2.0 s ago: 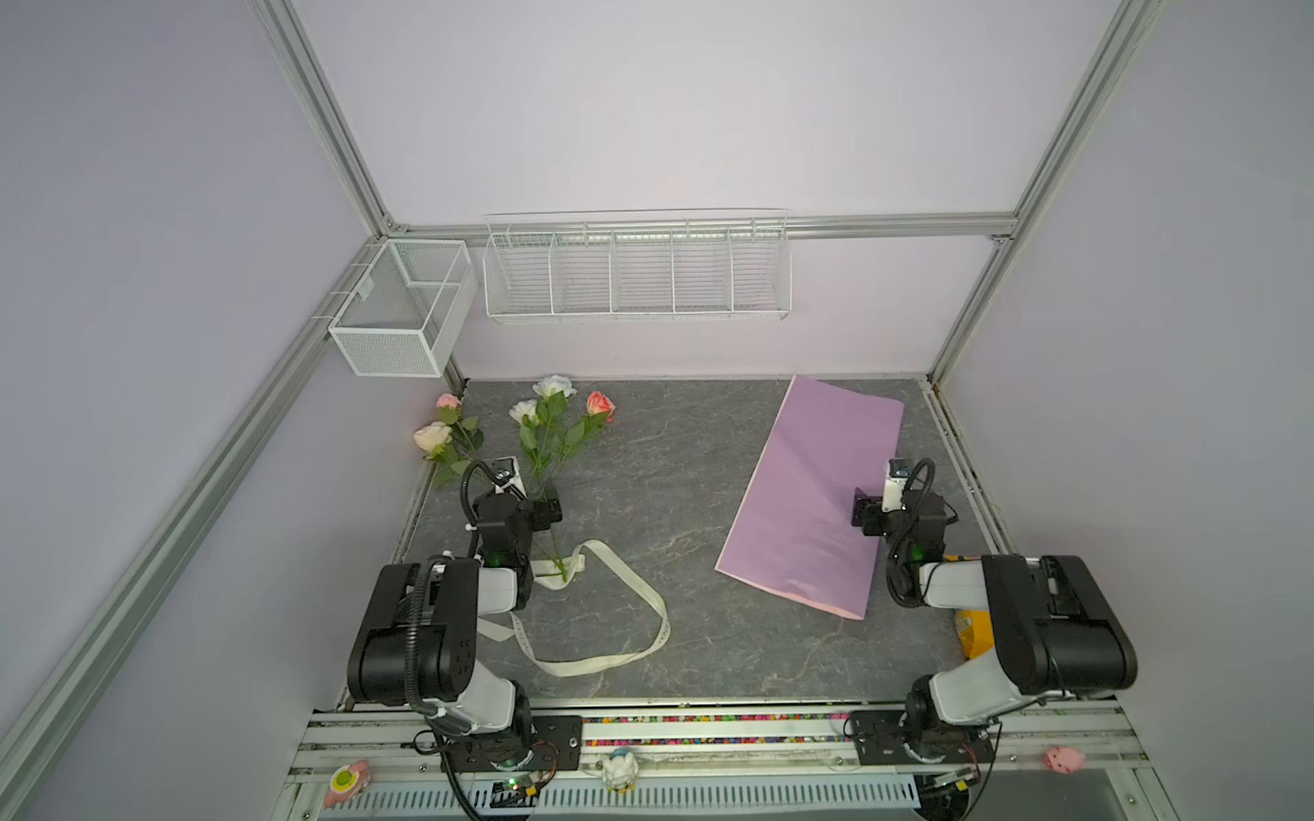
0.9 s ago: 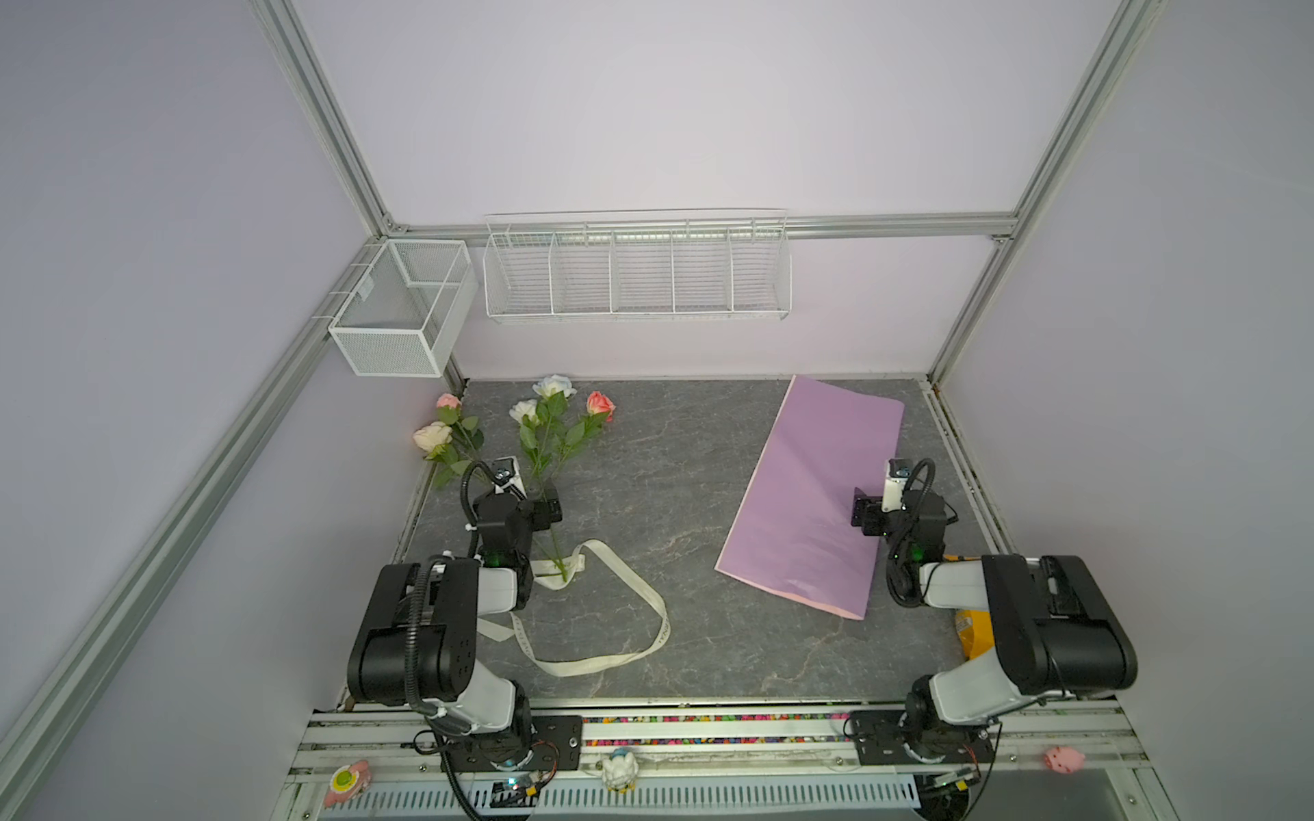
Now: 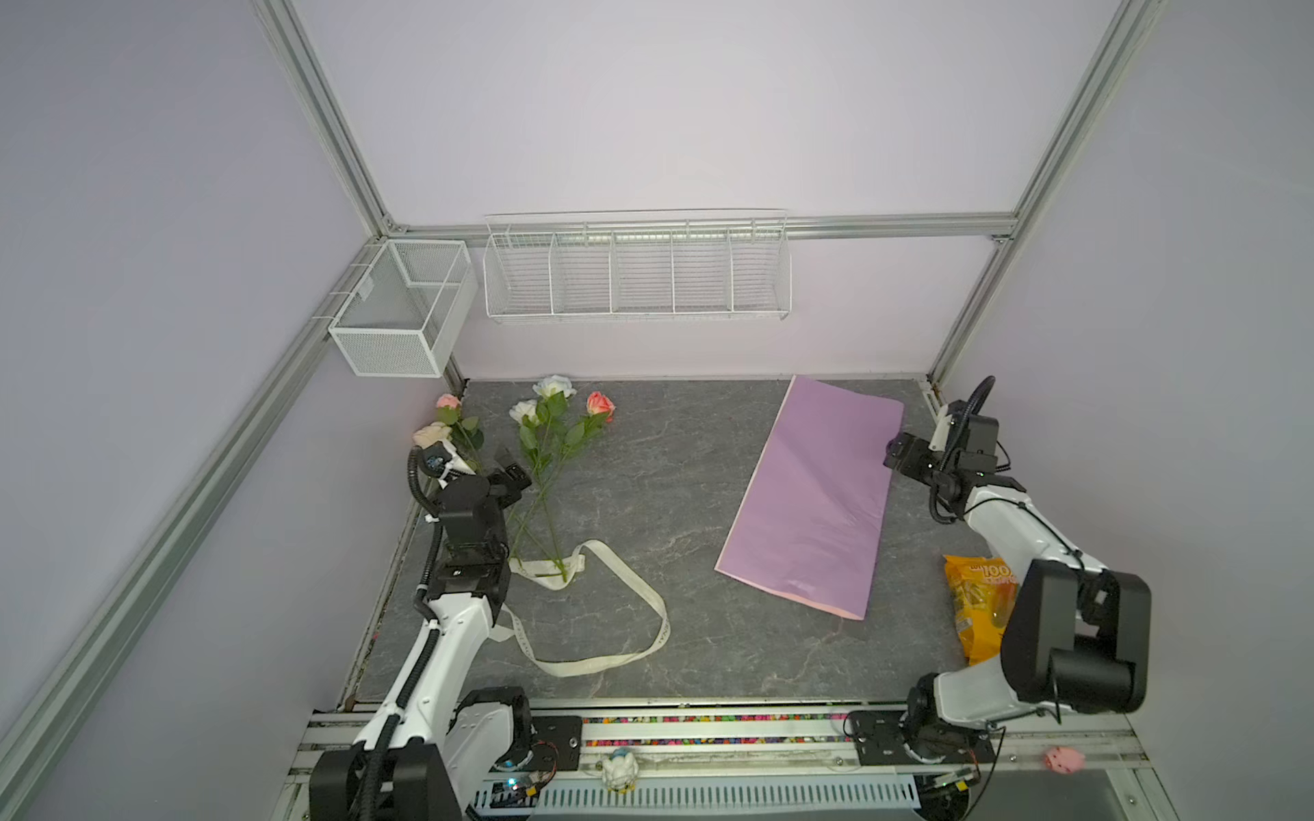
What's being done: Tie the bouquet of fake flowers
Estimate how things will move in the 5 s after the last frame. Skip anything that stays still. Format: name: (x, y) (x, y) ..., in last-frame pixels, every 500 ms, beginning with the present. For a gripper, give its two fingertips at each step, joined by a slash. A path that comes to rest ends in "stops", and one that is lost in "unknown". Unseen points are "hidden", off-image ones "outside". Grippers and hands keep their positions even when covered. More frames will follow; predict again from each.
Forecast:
purple and pink wrapping paper: (815, 495) (813, 494) (805, 492) (785, 488) (767, 492) (781, 513) (788, 523) (783, 522) (763, 516) (739, 521) (737, 521)
left gripper: (519, 466)/(530, 482) (552, 489)/(560, 507) (563, 496)/(571, 514) (587, 496)/(590, 515) (641, 500)/(639, 520) (697, 503)/(695, 521) (728, 513)/(725, 528) (733, 530)/(729, 545) (708, 541)/(706, 557) (687, 528)/(683, 545) (688, 539)/(684, 554)
right gripper: (893, 439)/(887, 464) (871, 492)/(864, 507) (861, 508)/(859, 517) (838, 512)/(836, 520) (813, 512)/(813, 521) (837, 509)/(837, 518) (851, 496)/(853, 506) (841, 479)/(845, 488) (801, 459)/(805, 467) (787, 473)/(797, 485) (794, 508)/(803, 521)

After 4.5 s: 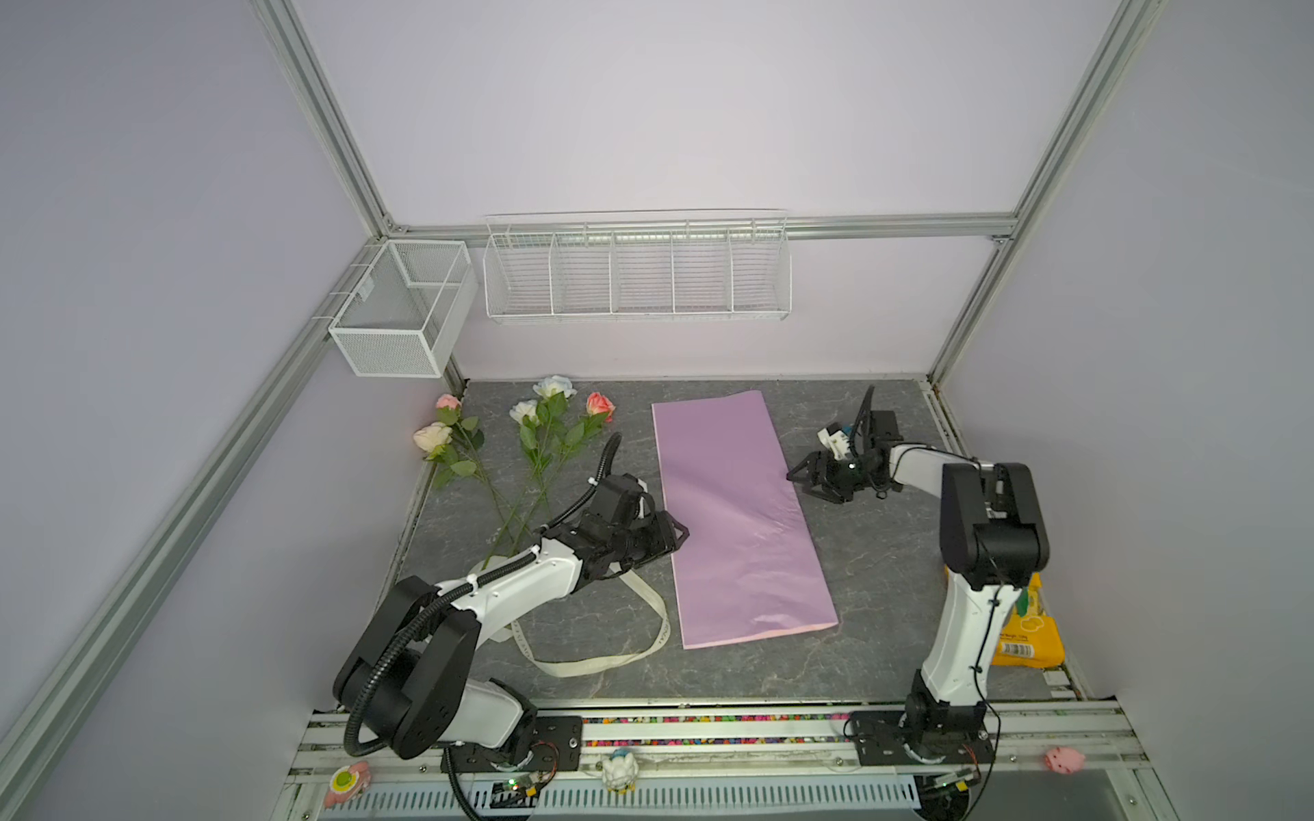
purple and pink wrapping paper: (737, 521) (737, 521) (737, 521) (737, 521) (737, 521) (737, 521) (737, 519) (737, 513) (737, 514) (743, 513) (763, 504)
left gripper: (686, 527)/(682, 544) (688, 540)/(684, 555) (691, 553)/(687, 566) (694, 556)/(690, 569) (699, 553)/(695, 563) (707, 546)/(703, 553) (713, 530)/(709, 536) (714, 515)/(710, 521) (710, 510)/(706, 518) (696, 497)/(692, 514) (678, 531)/(673, 547)
right gripper: (786, 474)/(797, 486) (795, 511)/(803, 523) (803, 548)/(810, 560) (809, 566)/(815, 579) (811, 571)/(817, 583) (810, 562)/(817, 575) (791, 561)/(807, 583) (753, 583)/(780, 617) (749, 567)/(761, 587) (787, 566)/(793, 577) (831, 556)/(834, 566)

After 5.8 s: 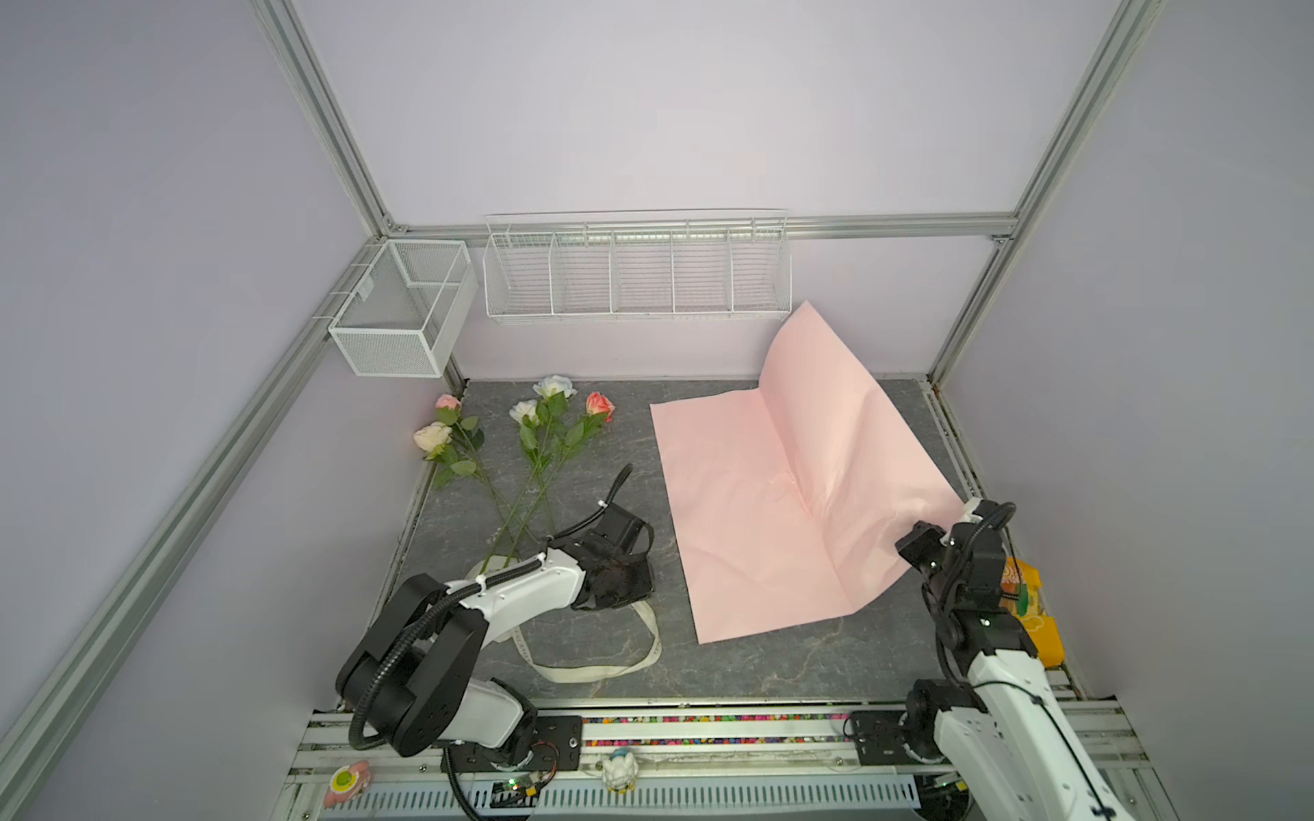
purple and pink wrapping paper: (795, 488) (781, 500) (768, 496) (753, 490) (744, 496) (737, 505) stops
left gripper: (649, 585)/(643, 599) (649, 549)/(644, 567) (713, 516)/(710, 531) (726, 545)/(722, 560) (730, 563)/(725, 579) (737, 575)/(731, 591) (698, 544)/(692, 565) (660, 526)/(656, 554) (635, 523)/(632, 550) (588, 506)/(582, 533) (547, 485)/(535, 509)
right gripper: (901, 540)/(899, 548) (905, 536)/(903, 545) (899, 509)/(897, 518) (887, 495)/(885, 503) (883, 487)/(881, 495) (881, 480)/(879, 488) (869, 480)/(867, 488) (889, 472)/(889, 488) (803, 501)/(802, 518) (775, 534)/(773, 548) (770, 556)/(768, 568)

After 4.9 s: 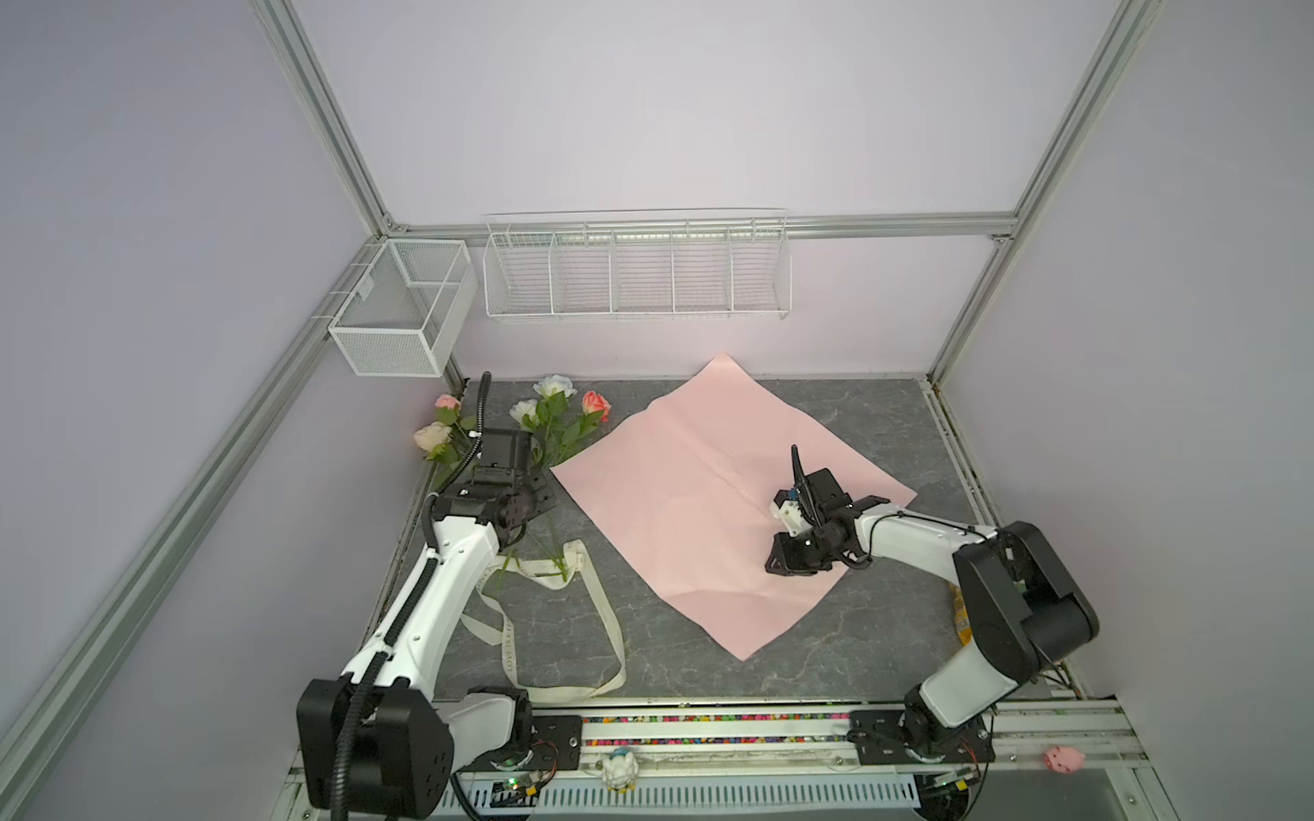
large white rose: (542, 452) (542, 452) (542, 452) (532, 444) (523, 437) (534, 430) (633, 428) (732, 443) (760, 458) (754, 466) (751, 466)
left gripper: (546, 488)/(536, 515) (552, 472)/(530, 486) (544, 470)/(526, 478) (542, 469)/(526, 475) (540, 467)/(527, 472) (554, 463)/(545, 469) (643, 453)/(639, 463) (740, 455)/(735, 465) (765, 474)/(759, 482) (763, 486)/(752, 493) (765, 475)/(754, 486)
right gripper: (770, 558)/(768, 571) (770, 546)/(770, 558) (768, 536)/(774, 548) (769, 535)/(776, 548) (769, 534)/(777, 548) (779, 531)/(786, 547) (817, 522)/(821, 546) (825, 532)/(829, 554) stops

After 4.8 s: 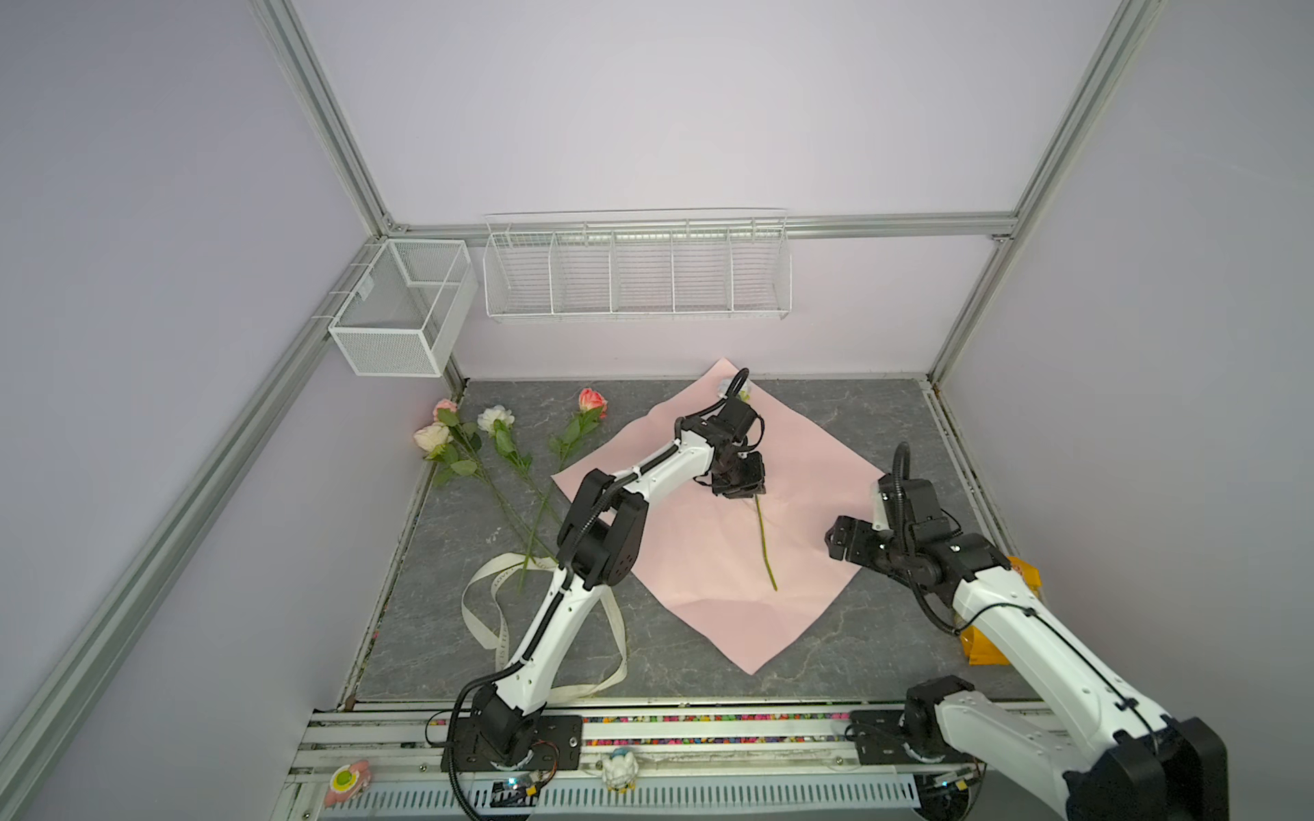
coral rose: (561, 462) (561, 462) (561, 462) (561, 462) (561, 462) (561, 462) (557, 463) (552, 466) (551, 465) (549, 464) (607, 445)
left gripper: (764, 488)/(747, 495) (766, 454)/(764, 472) (740, 438)/(736, 458) (633, 429)/(624, 447) (569, 455)/(553, 471) (560, 481)/(536, 493) (555, 490)/(537, 500) (549, 493)/(540, 499) (546, 493)/(538, 499) (546, 494)/(538, 500) (604, 486)/(596, 492)
right gripper: (829, 530)/(831, 554) (831, 523)/(834, 548) (844, 511)/(846, 539) (815, 516)/(822, 539) (785, 512)/(795, 532) (771, 507)/(780, 525) (767, 507)/(776, 523) (768, 507)/(776, 523) (767, 507)/(776, 523) (766, 507)/(775, 523) (778, 503)/(786, 522)

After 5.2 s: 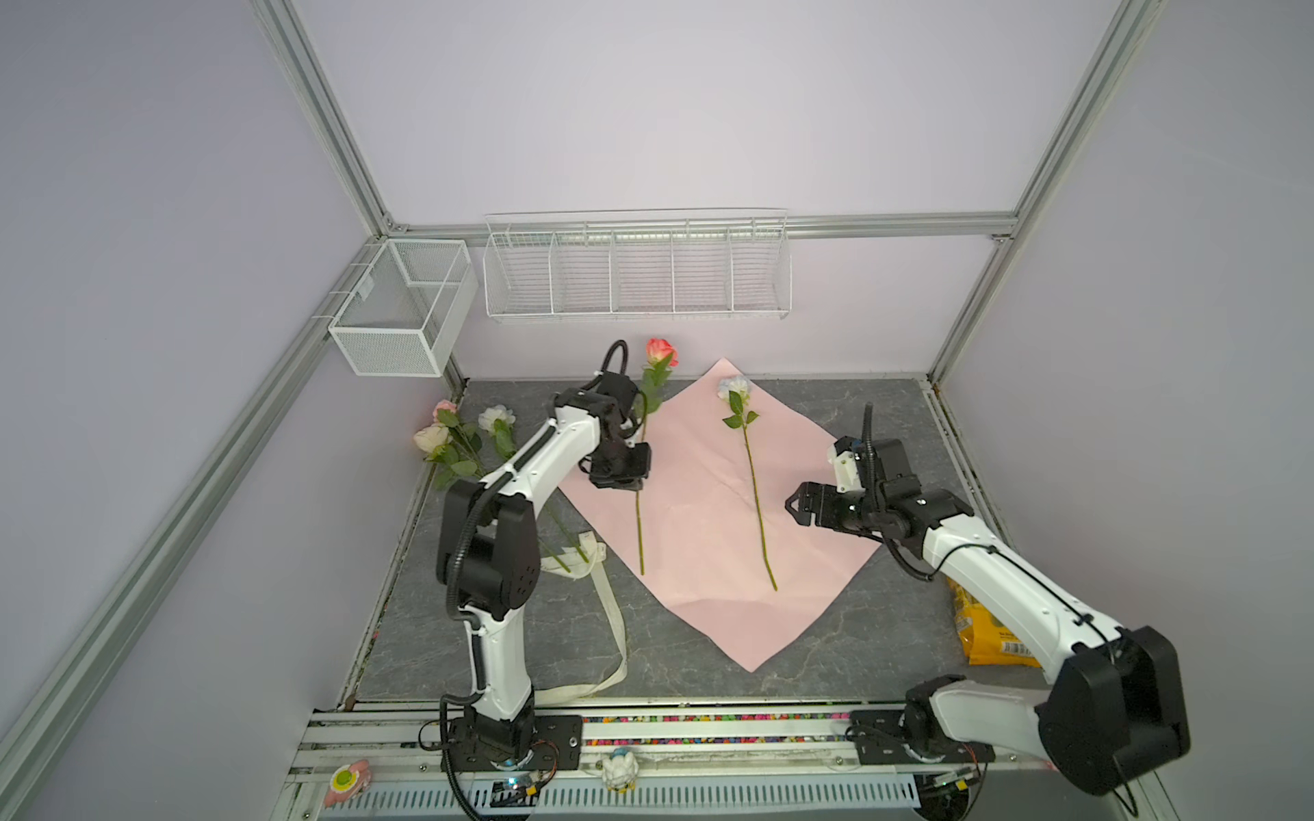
coral rose: (647, 433) (677, 448) (707, 462) (719, 468) stops
small pink rose: (478, 464) (478, 464) (478, 464) (478, 464) (478, 464) (478, 464) (478, 464) (478, 464) (477, 466) (504, 453) (532, 437)
left gripper: (643, 480)/(634, 486) (677, 491)/(669, 498) (711, 503)/(705, 509) (727, 506)/(714, 513) (702, 474)/(691, 488) (582, 475)/(568, 495) (529, 497)/(510, 519) (523, 511)/(503, 534) (521, 519)/(508, 534) (539, 523)/(531, 533) (561, 525)/(552, 534)
right gripper: (786, 501)/(795, 521) (792, 507)/(801, 528) (798, 513)/(807, 535) (801, 515)/(809, 538) (799, 504)/(810, 529) (754, 492)/(769, 517) (721, 501)/(735, 523) (714, 507)/(726, 527) (718, 507)/(729, 529) (737, 501)/(746, 525) (753, 495)/(762, 521)

